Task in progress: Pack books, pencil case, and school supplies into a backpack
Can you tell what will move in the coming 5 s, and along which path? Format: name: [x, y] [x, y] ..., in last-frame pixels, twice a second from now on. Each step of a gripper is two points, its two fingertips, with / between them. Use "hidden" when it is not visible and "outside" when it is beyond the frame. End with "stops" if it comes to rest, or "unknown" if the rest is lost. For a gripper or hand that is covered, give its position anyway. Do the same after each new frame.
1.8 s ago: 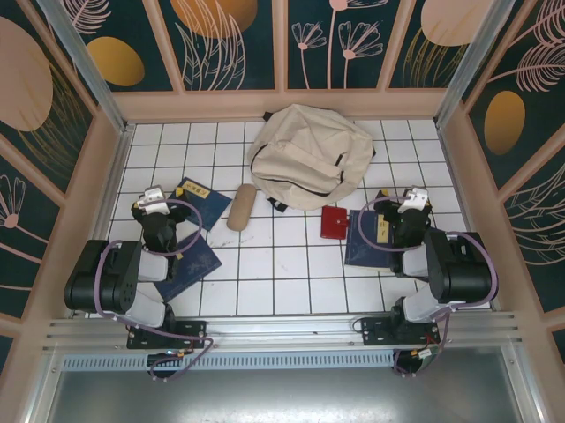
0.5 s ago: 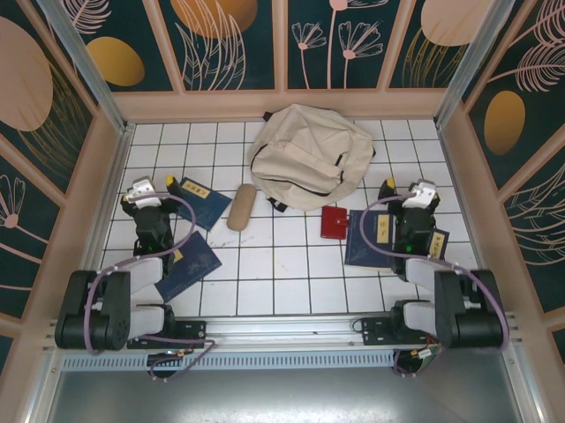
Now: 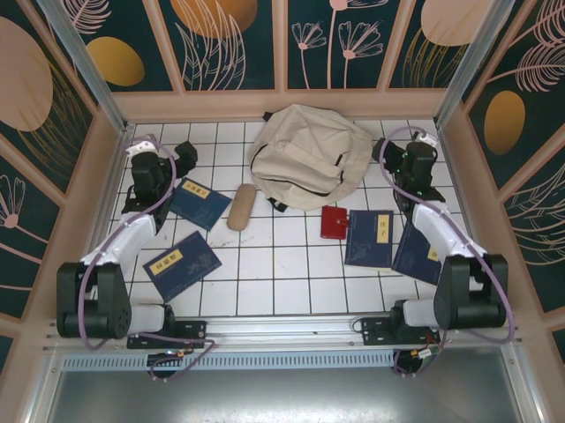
beige backpack: [310, 158] [310, 158] [310, 158] [310, 158] [312, 160] [307, 169] [301, 177] [288, 178] [281, 176] stops
tan pencil case: [241, 207] [241, 207] [241, 207] [241, 207] [241, 207] [238, 210] [235, 214] [227, 217] [222, 219] stops
red wallet: [334, 223] [334, 223] [334, 223] [334, 223] [335, 226] [332, 236] [330, 245] stops
teal-blue book with yellow label: [198, 204] [198, 204] [201, 201] [198, 203] [175, 219] stops
robot's left gripper: [152, 162]/[176, 144] [201, 179]/[222, 164] [216, 186]/[235, 171] [213, 183]/[233, 170] [185, 200]/[207, 185] [197, 183]/[220, 170] [221, 172]/[246, 163] [220, 174]/[246, 164] [238, 166]/[261, 160] [258, 172]/[273, 167] [277, 168]/[287, 165]
robot's right gripper: [385, 142]/[413, 155] [296, 137]/[320, 141] [272, 152]/[294, 154] [265, 164]/[287, 164] [271, 192]/[274, 189] [280, 196]/[297, 187] [342, 180]/[360, 188] [314, 166]/[329, 170] [318, 172]/[329, 173] [312, 179]/[317, 179] [312, 180]/[319, 180]

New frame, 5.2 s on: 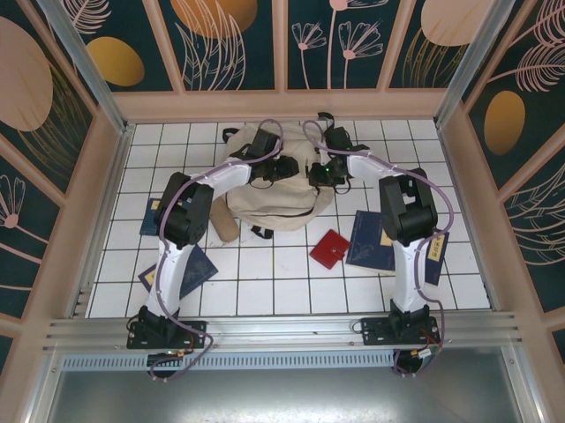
beige backpack: [281, 176] [281, 176] [281, 176] [278, 175] [279, 174] [279, 174] [279, 174] [279, 174] [280, 173] [281, 168] [283, 164]
robot's left gripper: [280, 169]/[289, 166] [278, 170]/[288, 167] [278, 170]/[287, 167] [279, 169]/[288, 166] [275, 171]/[289, 166] [271, 185]/[287, 183] [279, 188]/[295, 181] [288, 189]/[301, 180] [291, 194]/[301, 186] [297, 192]/[299, 190] [289, 189]/[289, 189]
robot's right gripper: [313, 181]/[318, 181] [314, 187]/[320, 186] [316, 186]/[316, 186] [308, 186]/[308, 186] [307, 196]/[312, 193] [319, 183]/[331, 183] [323, 184]/[336, 191] [320, 184]/[333, 191] [318, 185]/[328, 190] [319, 187]/[325, 190] [326, 179]/[327, 179]

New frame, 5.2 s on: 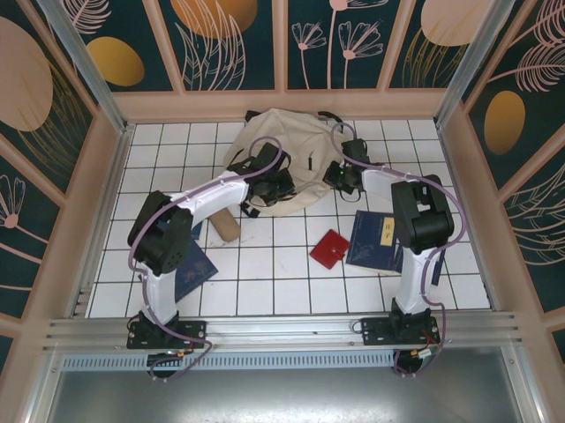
beige backpack: [283, 162] [286, 161] [289, 160] [291, 160] [291, 160] [291, 160] [292, 159] [297, 159] stops
robot's left gripper: [281, 186]/[281, 186] [265, 190]/[265, 190] [275, 182]/[275, 182] [275, 183]/[275, 183] [275, 183]/[275, 183] [275, 183]/[275, 183] [275, 183]/[275, 183] [241, 185]/[241, 185] [260, 180]/[272, 175] [283, 183]/[293, 178] [291, 184]/[299, 181]
robot's right gripper: [329, 177]/[330, 178] [330, 174]/[335, 176] [318, 173]/[329, 183] [299, 187]/[305, 196] [299, 191]/[305, 200] [301, 195]/[308, 205] [300, 193]/[304, 200] [322, 189]/[322, 189] stops

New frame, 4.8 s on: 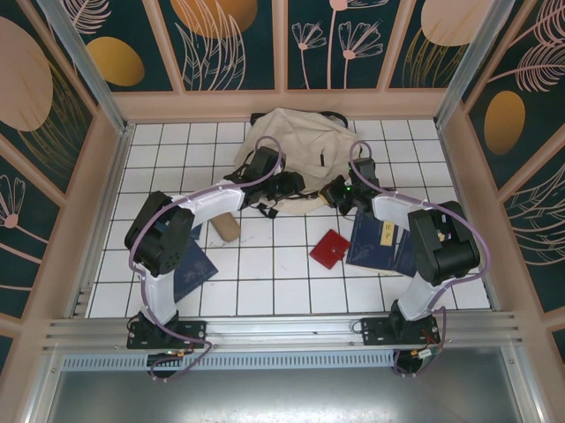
beige backpack: [297, 161] [297, 161] [296, 162] [295, 164] [291, 166] [288, 167] [288, 167] [287, 167] [287, 167] [286, 166] [281, 165]
robot's left gripper: [288, 184]/[297, 180] [297, 183]/[302, 180] [292, 182]/[293, 182] [279, 183]/[279, 183] [269, 183]/[270, 183] [260, 192]/[260, 192] [261, 191]/[261, 191] [261, 191]/[261, 191] [261, 192]/[262, 192] [251, 195]/[252, 195] [237, 190]/[237, 190]
robot's right gripper: [321, 193]/[321, 193] [321, 192]/[321, 192] [321, 192]/[321, 193] [321, 192]/[321, 193] [322, 191]/[327, 198] [306, 179]/[313, 188] [287, 187]/[292, 200] [287, 191]/[292, 206] [284, 201]/[287, 210] [284, 201]/[284, 202] [291, 202]/[291, 202]

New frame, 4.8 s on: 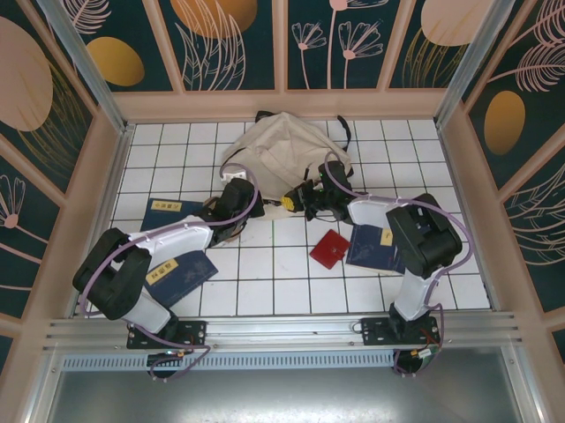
beige backpack: [285, 166] [275, 165] [271, 165] [272, 165] [277, 167] [282, 167] [284, 168] [285, 169] [286, 169] [289, 169] [297, 171]
robot's left gripper: [246, 192]/[246, 192] [230, 187]/[230, 187] [240, 191]/[240, 191] [256, 192]/[256, 192] [279, 192]/[280, 192] [293, 199]/[293, 199] [295, 195]/[296, 195] [289, 190]/[289, 190] [279, 189]/[279, 189] [240, 195]/[240, 195] [223, 182]/[223, 182]
robot's right gripper: [284, 199]/[284, 199] [299, 200]/[299, 201] [281, 180]/[294, 183] [284, 203]/[297, 205] [302, 196]/[312, 201] [301, 200]/[309, 205] [310, 195]/[319, 202] [297, 205]/[303, 218] [298, 209]/[298, 209] [306, 206]/[306, 206] [332, 204]/[332, 204]

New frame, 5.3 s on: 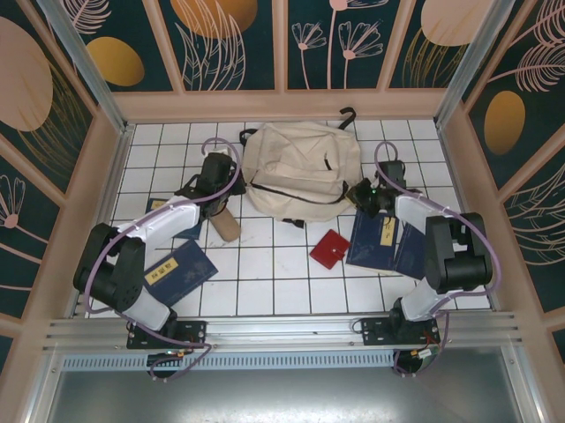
beige backpack: [302, 172] [301, 173] [302, 173] [302, 173] [302, 173] [302, 174] [304, 178] [306, 182] [305, 183] [301, 183] [300, 183]
robot's left gripper: [227, 173]/[227, 173] [240, 167]/[241, 167] [243, 162]/[243, 162] [244, 162]/[244, 162] [243, 162]/[243, 162] [243, 161]/[243, 161] [253, 162]/[253, 162] [246, 159]/[246, 159] [233, 151]/[234, 150] [168, 155]/[194, 141] [179, 177]/[208, 164]
robot's right gripper: [349, 195]/[351, 197] [304, 167]/[318, 167] [277, 187]/[286, 177] [266, 183]/[272, 174] [266, 183]/[269, 178] [271, 179]/[271, 179] [273, 206]/[273, 206] [283, 209]/[283, 209] [288, 185]/[288, 185] [283, 167]/[283, 167] [309, 151]/[327, 149]

